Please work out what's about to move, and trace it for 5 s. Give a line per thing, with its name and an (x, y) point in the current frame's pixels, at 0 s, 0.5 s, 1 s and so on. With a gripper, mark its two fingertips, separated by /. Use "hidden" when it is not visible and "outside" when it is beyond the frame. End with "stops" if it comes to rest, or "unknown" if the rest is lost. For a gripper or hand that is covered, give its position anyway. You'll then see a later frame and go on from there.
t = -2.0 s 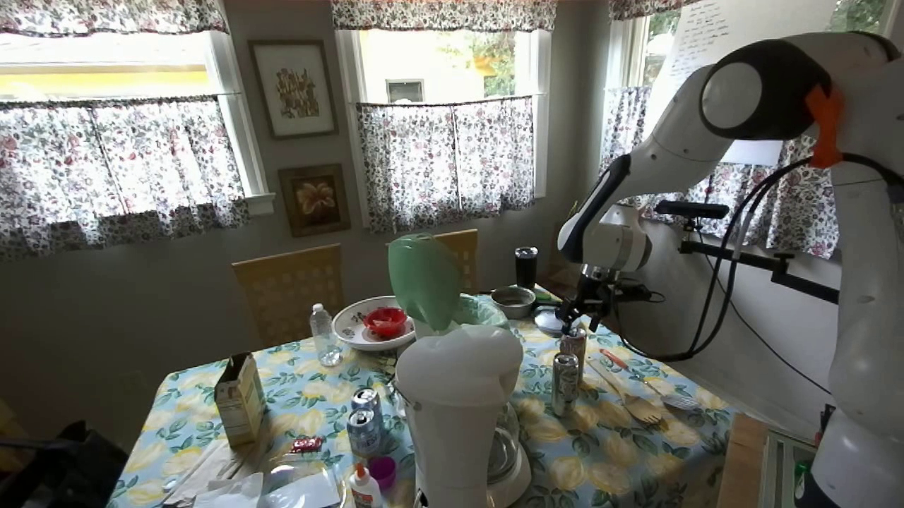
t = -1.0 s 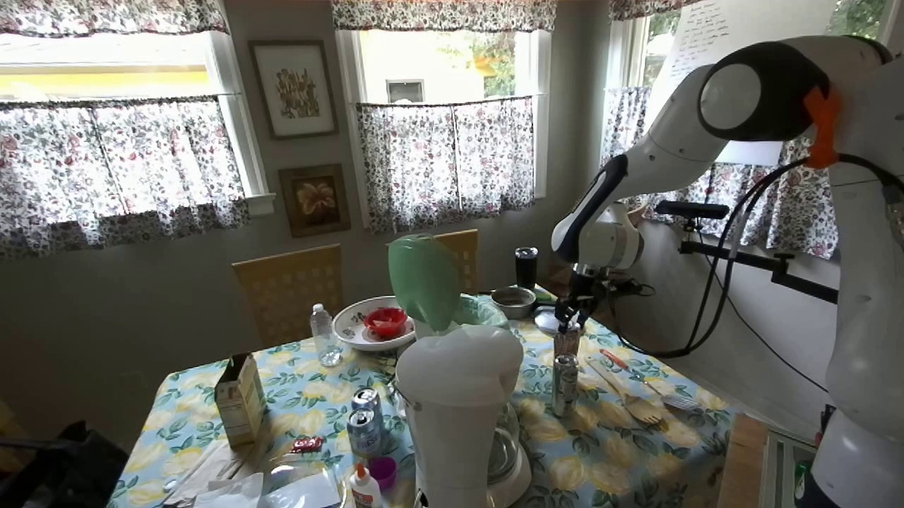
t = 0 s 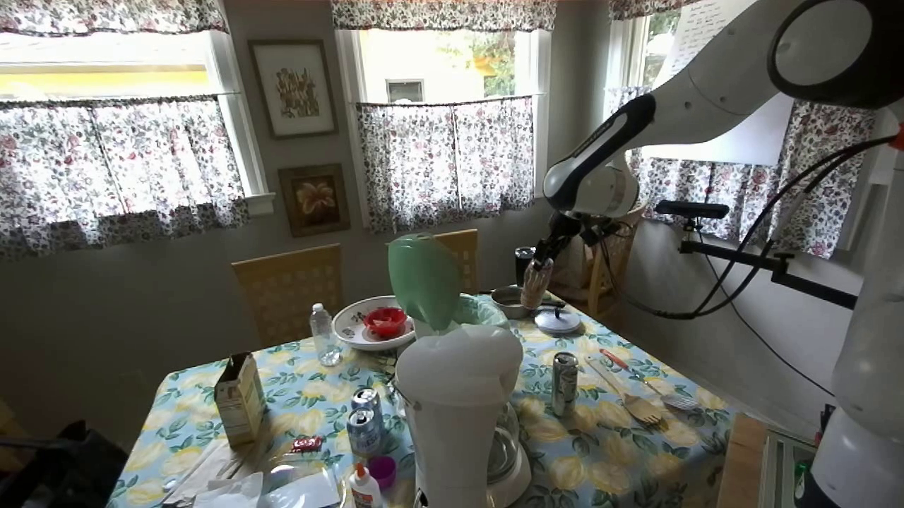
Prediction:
pink drink can: (535, 284) (499, 273) (469, 269) (458, 280) (458, 289) hidden hidden hidden hidden hidden hidden
gripper: (550, 262)/(538, 270) (513, 246)/(502, 254) (489, 245)/(479, 252) (478, 259)/(470, 266) (479, 264)/(467, 274) (493, 269)/(479, 278) (530, 286)/(516, 291) (552, 312)/(538, 318) (574, 335)/(563, 346) (579, 341)/(569, 355) (572, 347)/(563, 362)

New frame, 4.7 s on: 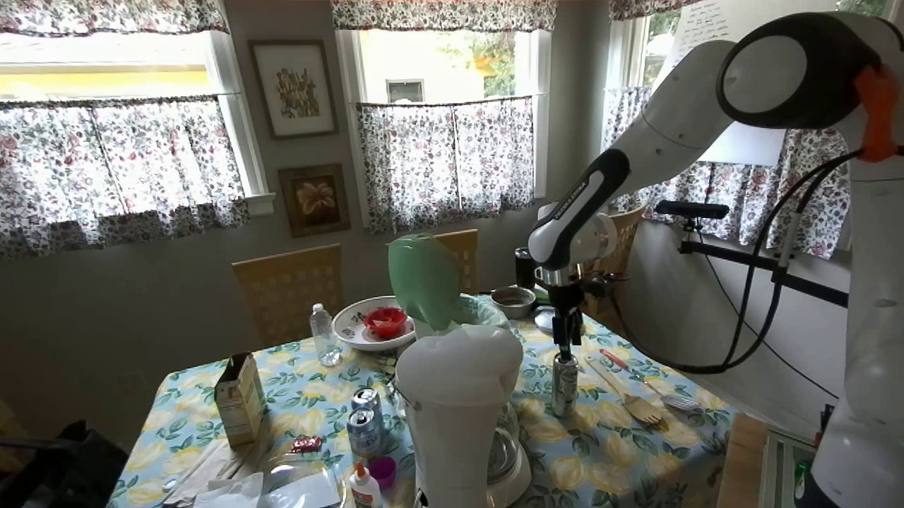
silver drink can: (565, 384) (565, 384) (565, 384) (563, 380) (554, 361) (546, 326) (533, 297) (513, 276) (485, 269) (465, 277) (460, 286)
gripper: (578, 344)/(568, 358) (570, 348)/(562, 364) (569, 356)/(564, 367) (569, 356)/(565, 367) (562, 333)/(557, 344) (557, 301)/(551, 312) (547, 275)/(540, 286) (529, 255)/(522, 266) (500, 246)/(493, 257) (480, 256)/(472, 265) (474, 268)/(465, 276)

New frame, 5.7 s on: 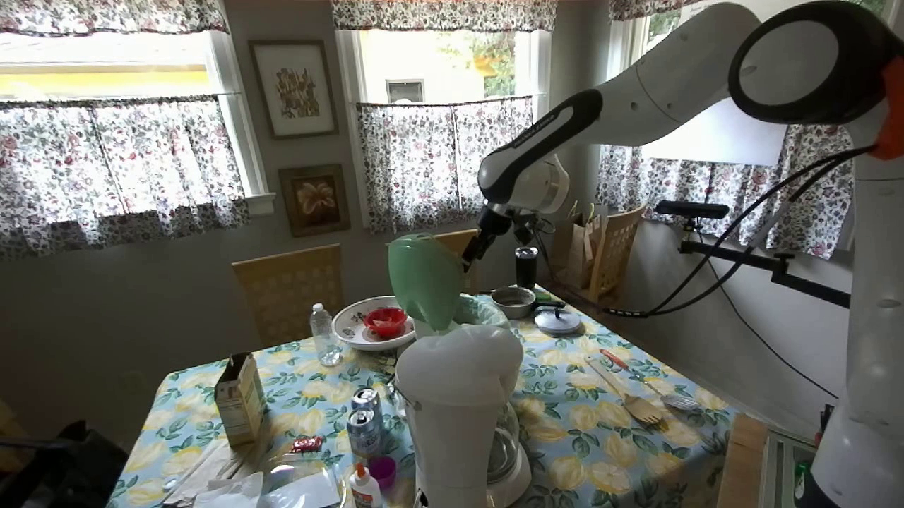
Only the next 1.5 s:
gripper: (478, 259)/(465, 271) (491, 247)/(471, 257) (507, 247)/(481, 255) (511, 247)/(484, 254)

